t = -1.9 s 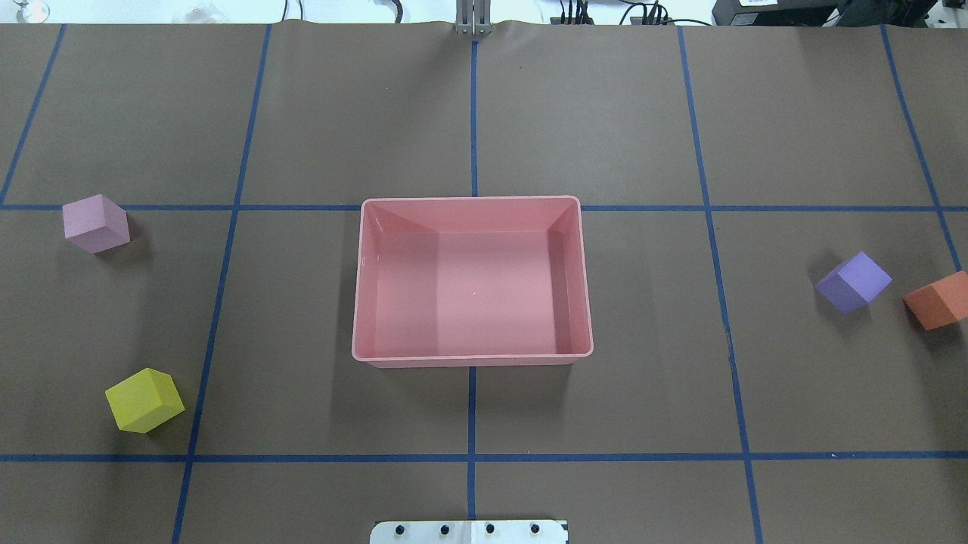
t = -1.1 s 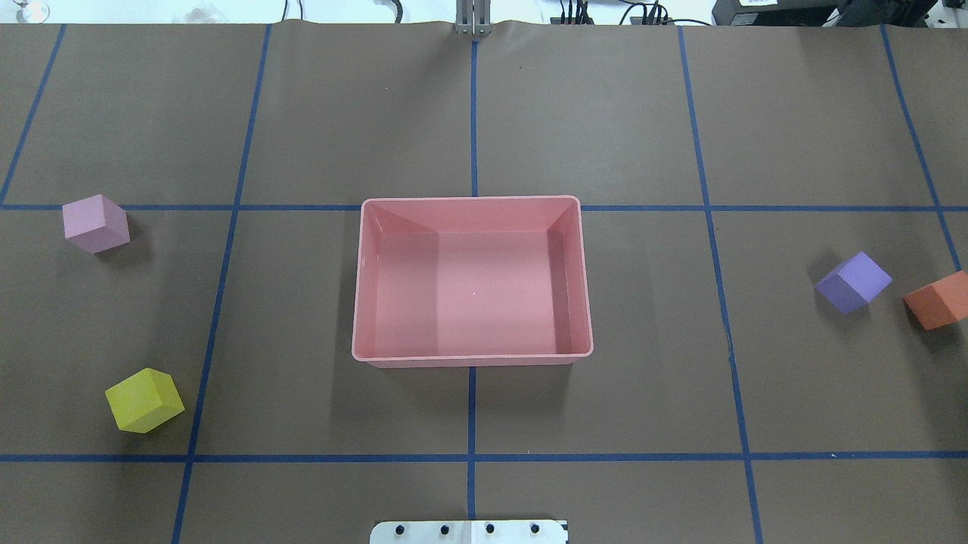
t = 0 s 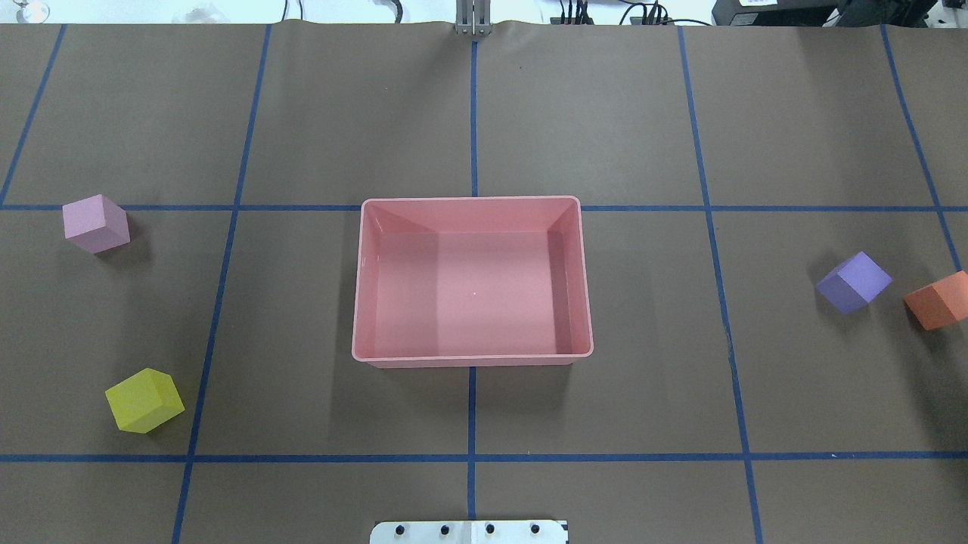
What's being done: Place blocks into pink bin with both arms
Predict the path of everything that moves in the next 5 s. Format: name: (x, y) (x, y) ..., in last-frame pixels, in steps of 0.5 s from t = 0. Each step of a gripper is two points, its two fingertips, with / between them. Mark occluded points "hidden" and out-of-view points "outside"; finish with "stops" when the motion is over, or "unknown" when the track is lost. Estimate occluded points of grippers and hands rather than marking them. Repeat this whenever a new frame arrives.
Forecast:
light pink block: (95, 224) (95, 224) (95, 224) (95, 224) (95, 224) (97, 223) (118, 204) (184, 178) (335, 213) (420, 257) (425, 286)
robot's left gripper: outside outside/(5, 146) (27, 185)/(86, 178) (43, 204)/(102, 199) (59, 219)/(117, 214) (69, 227)/(121, 224) (94, 214)/(129, 213) (157, 178)/(194, 177) (316, 218)/(356, 214) (407, 268)/(449, 264) (307, 230)/(378, 239)
robot's right gripper: outside outside outside outside outside outside outside outside outside outside (944, 201)/outside

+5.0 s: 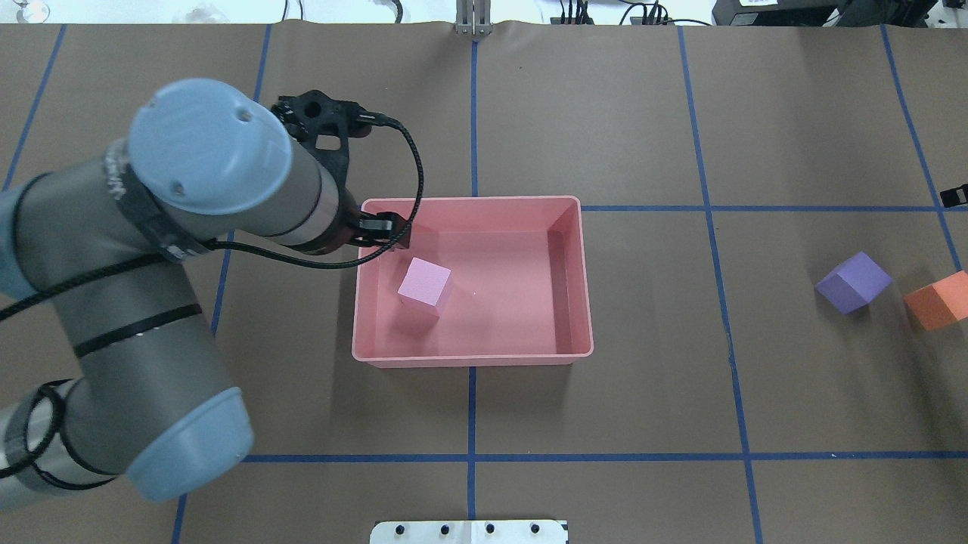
purple block: (853, 283) (853, 283) (852, 283) (852, 283) (852, 283) (828, 259) (753, 206) (668, 195) (579, 222) (502, 245) (502, 245)
robot's left gripper: (318, 234)/(389, 242) (112, 142)/(178, 175) (25, 113)/(85, 149) (25, 114)/(84, 150) (26, 114)/(85, 150) (27, 115)/(86, 150) (27, 124)/(92, 150) (52, 143)/(116, 161) (107, 176)/(167, 191) (132, 220)/(186, 237) (118, 277)/(170, 295)
robot's right gripper: (947, 199)/outside (906, 237)/(952, 213) (866, 271)/(907, 243) (847, 292)/(886, 263) (845, 302)/(882, 274) (819, 277)/(845, 260) (744, 214)/(776, 206) (610, 189)/(652, 193) (520, 212)/(575, 221) (506, 195)/(576, 206) (561, 163)/(631, 168)

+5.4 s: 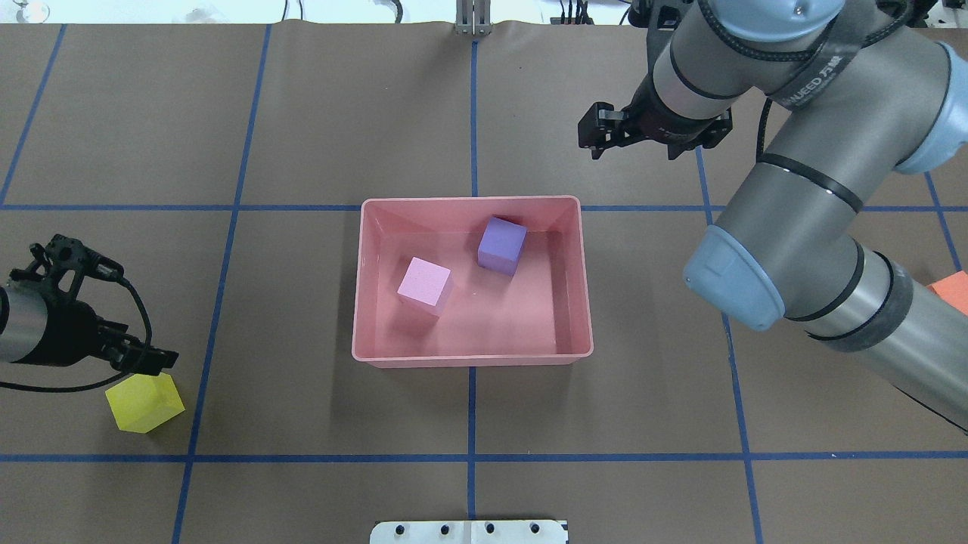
yellow block: (145, 400) (145, 400) (145, 400) (145, 400) (145, 400) (147, 400) (152, 397) (181, 363) (265, 290) (364, 246) (448, 244)
robot's left gripper: (127, 331)/(173, 357) (126, 354)/(161, 395) (124, 352)/(152, 401) (120, 360)/(145, 412) (127, 376)/(149, 429) (137, 377)/(159, 427) (151, 389)/(167, 422) (172, 357)/(190, 388) (249, 262)/(280, 284) (345, 219)/(384, 233) (434, 244)/(477, 253)
robot's right gripper: (597, 152)/(667, 153) (637, 144)/(706, 139) (663, 144)/(731, 136) (674, 141)/(742, 132) (679, 143)/(748, 134) (680, 144)/(749, 135) (687, 138)/(756, 128) (741, 133)/(808, 119) (818, 160)/(879, 143) (903, 210)/(962, 189) (966, 265)/outside

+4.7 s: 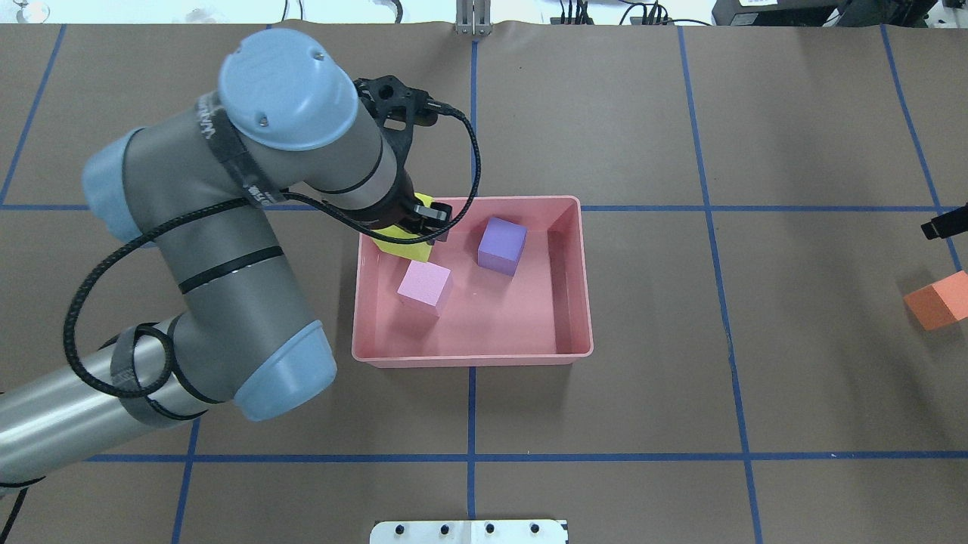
yellow block: (404, 228) (465, 256) (473, 275) stops
orange block: (939, 301) (939, 301) (939, 301) (939, 301) (939, 301) (939, 301) (934, 297) (897, 258) (832, 206) (730, 169) (595, 200)
robot's left gripper: (390, 227)/(431, 238) (445, 245)/(498, 256) (430, 236)/(496, 255) (418, 239)/(483, 260) (418, 240)/(483, 261) (418, 240)/(483, 261) (418, 240)/(483, 261) (418, 241)/(482, 262) (408, 240)/(472, 261) (321, 186)/(379, 214) (230, 146)/(283, 178)
robot's right gripper: (929, 232)/outside outside outside (964, 283)/outside (939, 289)/outside (933, 301)/outside (929, 306)/outside (906, 283)/(936, 269) (818, 205)/(849, 198) (711, 160)/(748, 161) (567, 189)/(609, 195)

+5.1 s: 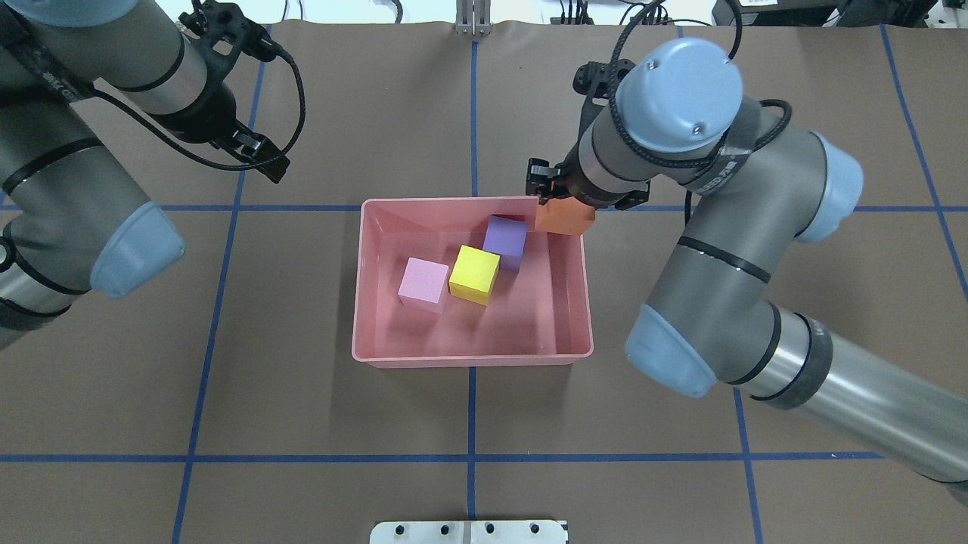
orange block: (566, 209) (552, 249) (548, 263) stops
robot's left gripper: (226, 144)/(279, 176) (223, 146)/(276, 177) (153, 162)/(208, 190) (9, 144)/(69, 169) outside outside outside outside outside stops
robot's right gripper: (547, 197)/(589, 203) (512, 204)/(577, 214) (579, 163)/(647, 164) (720, 122)/(787, 109) (913, 135)/outside outside outside outside outside outside outside

